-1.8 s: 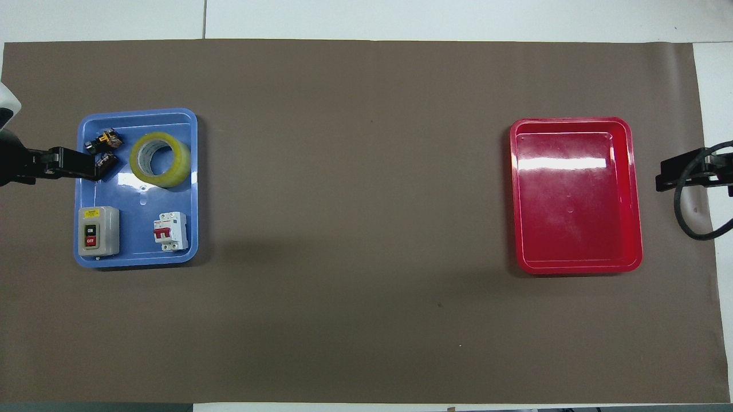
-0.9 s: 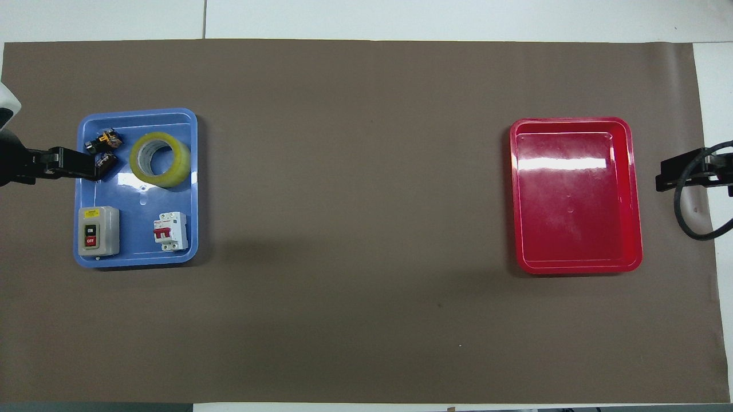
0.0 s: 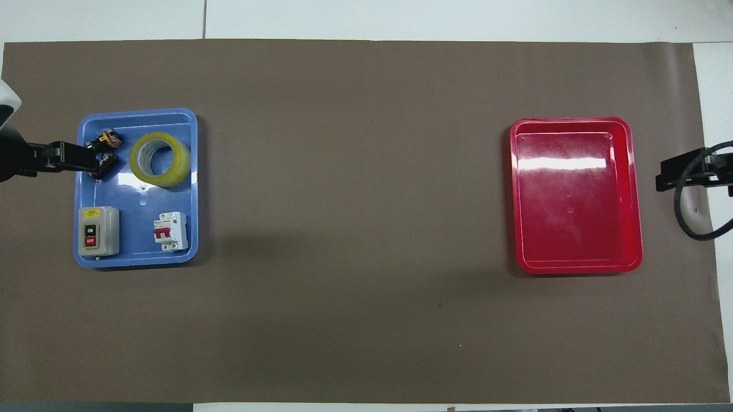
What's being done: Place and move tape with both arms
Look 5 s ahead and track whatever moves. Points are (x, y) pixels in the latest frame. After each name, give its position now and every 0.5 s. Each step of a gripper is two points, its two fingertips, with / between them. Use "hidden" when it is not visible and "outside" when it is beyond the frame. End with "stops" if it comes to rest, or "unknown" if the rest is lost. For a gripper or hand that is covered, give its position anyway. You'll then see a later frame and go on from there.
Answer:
yellow tape roll: (159, 159) (159, 159) (159, 159) (159, 159) (156, 159) (185, 156) (250, 166) (330, 195) (360, 218) (373, 222) (376, 222)
robot's left gripper: (91, 165)/(32, 169) (130, 148)/(81, 152) (143, 145)/(100, 150) (155, 160)/(115, 165) (141, 161)/(132, 163) (123, 155)/(113, 157) (236, 171)/(226, 175) (320, 198)/(311, 202) (344, 220)/(335, 223) (357, 225)/(349, 227) (370, 210)/(336, 220)

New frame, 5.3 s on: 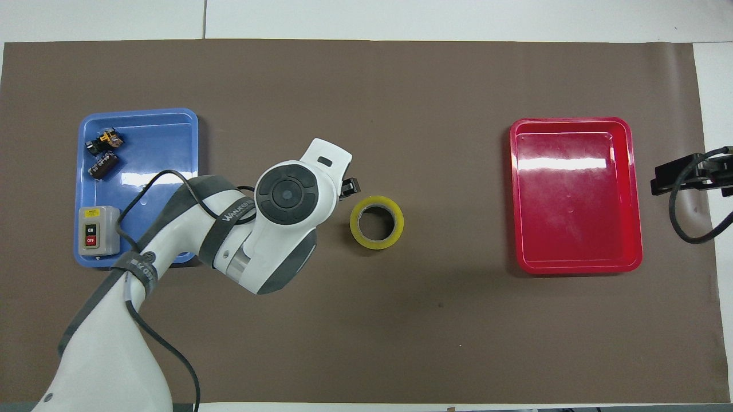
yellow tape roll: (377, 222) (377, 222) (377, 222) (377, 222) (377, 222) (377, 222) (377, 221) (377, 219) (410, 198) (497, 173) (556, 182)
robot's left gripper: (341, 188)/(301, 203) (258, 165)/(211, 175) (165, 151)/(112, 161) (102, 149)/(43, 161) (96, 164)/(37, 174) (84, 165)/(25, 171) (80, 172)/(21, 179) (80, 179)/(21, 186) stops
robot's right gripper: (723, 188)/(657, 186) (572, 179)/(516, 188) (459, 206)/(413, 210) (436, 208)/(393, 211) (425, 209)/(384, 214) (427, 207)/(387, 214) (417, 211)/(379, 218) (401, 215)/(392, 217) (429, 191)/(419, 191) (531, 170)/(521, 172) (587, 170)/(578, 174)

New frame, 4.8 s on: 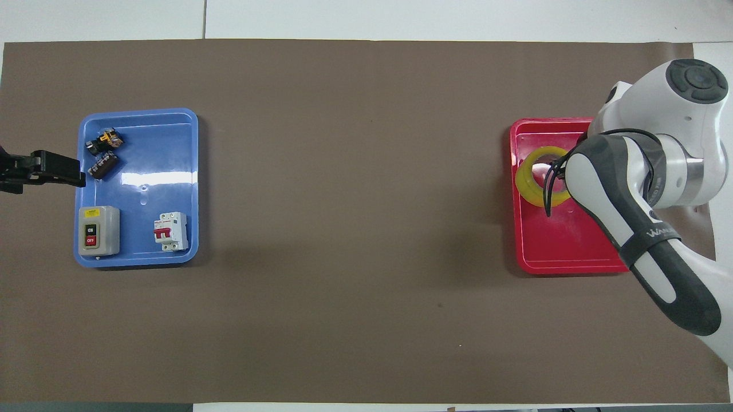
yellow tape roll: (546, 176) (574, 191) (570, 197) stops
robot's right gripper: (569, 170)/(560, 174) (594, 182)/(586, 186) (590, 188)/(582, 193) (610, 167)/(582, 181) (622, 143)/(574, 156) (653, 148)/(593, 142) outside/(665, 168) (724, 184)/(654, 181) stops

